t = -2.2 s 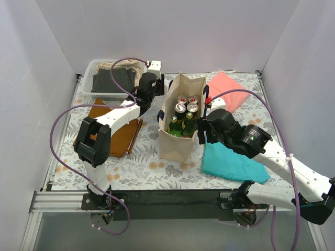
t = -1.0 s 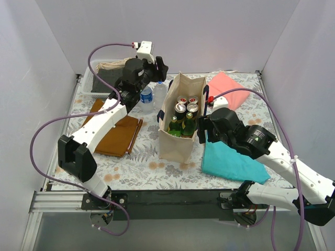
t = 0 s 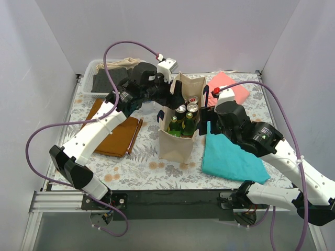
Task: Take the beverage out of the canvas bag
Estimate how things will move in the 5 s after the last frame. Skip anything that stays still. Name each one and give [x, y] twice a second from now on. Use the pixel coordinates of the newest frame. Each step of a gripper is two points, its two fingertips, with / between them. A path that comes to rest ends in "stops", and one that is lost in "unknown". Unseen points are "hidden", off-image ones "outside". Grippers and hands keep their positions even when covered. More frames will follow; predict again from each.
robot's left gripper: [174, 96]/[185, 102] [175, 106]/[188, 113] [175, 111]/[189, 118] [171, 114]/[185, 121] [171, 115]/[184, 122] [171, 118]/[183, 124] [171, 121]/[181, 126] [174, 122]/[178, 124] [174, 120]/[178, 122] [173, 117]/[177, 119] [173, 115]/[177, 117]

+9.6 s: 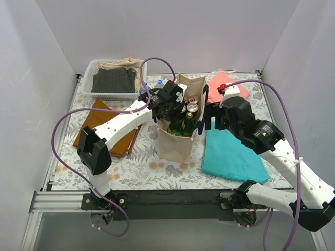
green glass bottle: [174, 128] [174, 128] [174, 128] [174, 127] [173, 125] [173, 122] [174, 117] [173, 112] [169, 103] [164, 95] [149, 92]
robot's left gripper: [174, 120]/[178, 121] [172, 119]/[179, 122] [173, 120]/[178, 122] [173, 120]/[178, 122] [174, 115]/[178, 116] [174, 111]/[178, 112] [175, 103]/[180, 105] [173, 96]/[178, 97] [169, 84]/[173, 85] [162, 75]/[168, 76] [147, 68]/[153, 69]

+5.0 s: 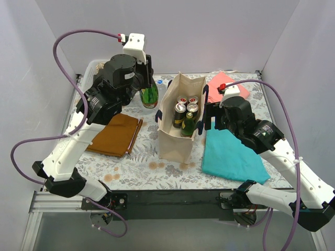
green glass bottle: [149, 92] [143, 99] [142, 105] [149, 107] [155, 108] stops
robot's left gripper: [147, 68]/[153, 69] [144, 80]/[150, 81] [140, 90]/[145, 91] [147, 91]/[151, 92] [154, 94]/[158, 95] [156, 94]/[160, 95] [156, 96]/[160, 97] [157, 96]/[161, 97] [155, 92]/[165, 94] [146, 77]/[160, 79] [154, 69]/[169, 73]

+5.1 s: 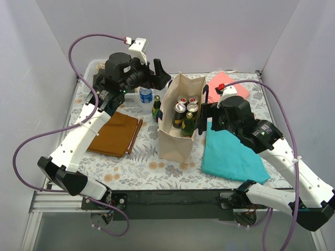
robot's left gripper: [156, 73]/[171, 77] [172, 91]/[183, 97] [177, 101]/[189, 107] [180, 109]/[192, 116] [182, 112]/[195, 118] [184, 113]/[196, 118] [187, 112]/[196, 116] [188, 114]/[197, 117] stops

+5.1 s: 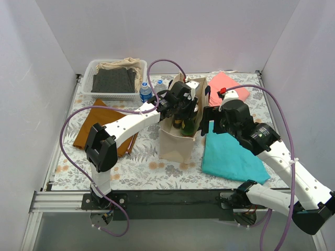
green glass bottle: [188, 126] [188, 126] [189, 124] [190, 122] [191, 118] [189, 110] [183, 103] [173, 95] [161, 91] [148, 94] [140, 99]
robot's left gripper: [190, 115]/[194, 117] [190, 115]/[193, 117] [190, 115]/[194, 116] [192, 111]/[195, 112] [192, 106]/[196, 107] [189, 94]/[193, 96] [184, 84]/[188, 86] [173, 74]/[178, 75] [158, 66]/[164, 67] [149, 72]/[154, 72] [134, 76]/[139, 76]

